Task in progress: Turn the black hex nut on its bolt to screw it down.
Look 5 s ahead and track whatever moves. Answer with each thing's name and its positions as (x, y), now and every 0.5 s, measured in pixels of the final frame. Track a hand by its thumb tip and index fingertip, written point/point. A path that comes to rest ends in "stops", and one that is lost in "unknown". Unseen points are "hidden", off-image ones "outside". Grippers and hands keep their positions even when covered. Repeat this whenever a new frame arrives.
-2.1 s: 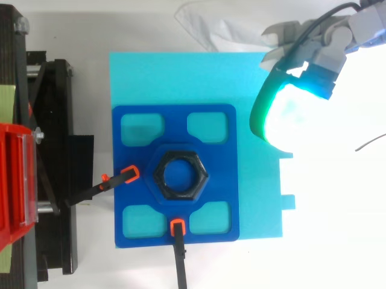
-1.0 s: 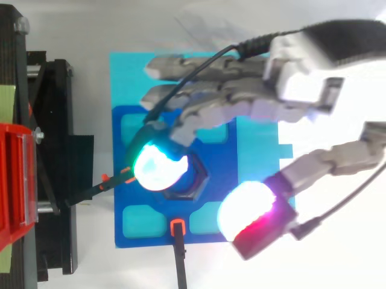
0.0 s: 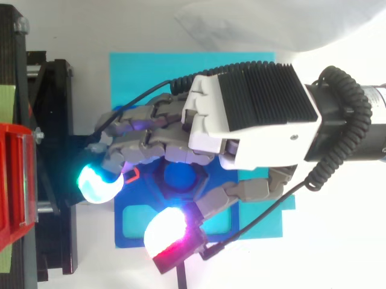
five-fingered robot hand: (162, 242)/(95, 185) (172, 278)/(98, 223) (180, 275)/(113, 224) (183, 257)/(121, 205) (185, 243)/(126, 188) (186, 237)/(127, 180) (188, 236)/(125, 179) (189, 240)/(125, 183) (192, 249)/(128, 194) (195, 247)/(130, 193) (198, 250)/(132, 198)

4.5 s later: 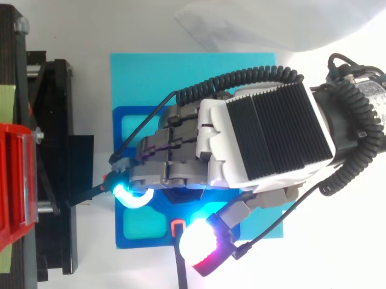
five-fingered robot hand: (195, 247)/(130, 193) (198, 250)/(132, 198) (203, 242)/(135, 194) (206, 228)/(139, 180) (216, 207)/(150, 156) (227, 181)/(156, 131) (206, 196)/(135, 147) (187, 239)/(116, 192) (188, 252)/(107, 222) (200, 259)/(111, 227) (211, 242)/(124, 205)

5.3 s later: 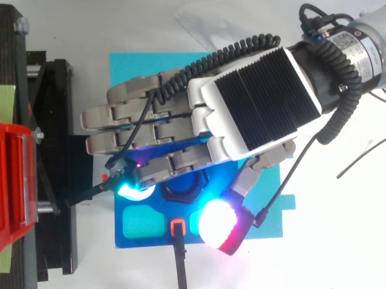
five-fingered robot hand: (216, 229)/(132, 188) (221, 205)/(139, 164) (224, 192)/(140, 151) (222, 203)/(140, 161) (218, 221)/(139, 177) (214, 239)/(139, 192) (221, 212)/(144, 167) (228, 185)/(150, 142) (220, 208)/(143, 163) (208, 242)/(131, 196) (201, 257)/(127, 211)

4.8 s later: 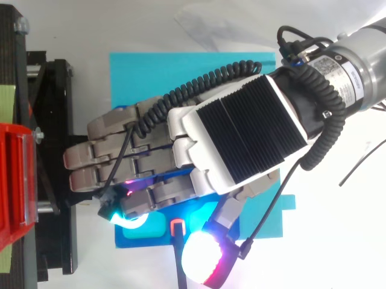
five-fingered robot hand: (200, 262)/(125, 216) (202, 249)/(131, 203) (205, 226)/(137, 182) (208, 212)/(138, 168) (211, 207)/(136, 162) (201, 232)/(127, 185) (192, 269)/(122, 222) (193, 264)/(126, 217) (195, 248)/(129, 202) (203, 230)/(136, 186) (208, 216)/(140, 175)

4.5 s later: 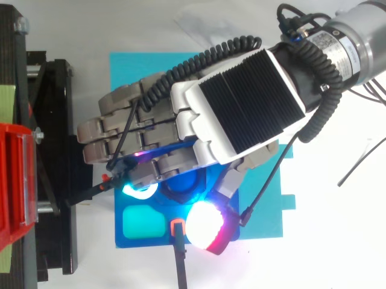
five-fingered robot hand: (203, 230)/(136, 186) (208, 216)/(140, 175) (214, 203)/(145, 164) (218, 196)/(145, 159) (218, 195)/(132, 162) (209, 221)/(129, 184) (205, 240)/(135, 200) (206, 239)/(138, 200) (209, 222)/(138, 185) (217, 197)/(145, 161) (227, 185)/(153, 151)

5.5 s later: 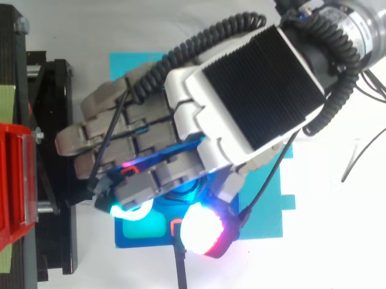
five-fingered robot hand: (200, 234)/(127, 207) (190, 259)/(119, 237) (199, 270)/(122, 238) (202, 263)/(126, 229) (205, 257)/(129, 220) (209, 246)/(131, 210) (213, 227)/(135, 192) (219, 209)/(141, 175) (229, 186)/(149, 153) (229, 191)/(149, 160) (215, 244)/(131, 216)

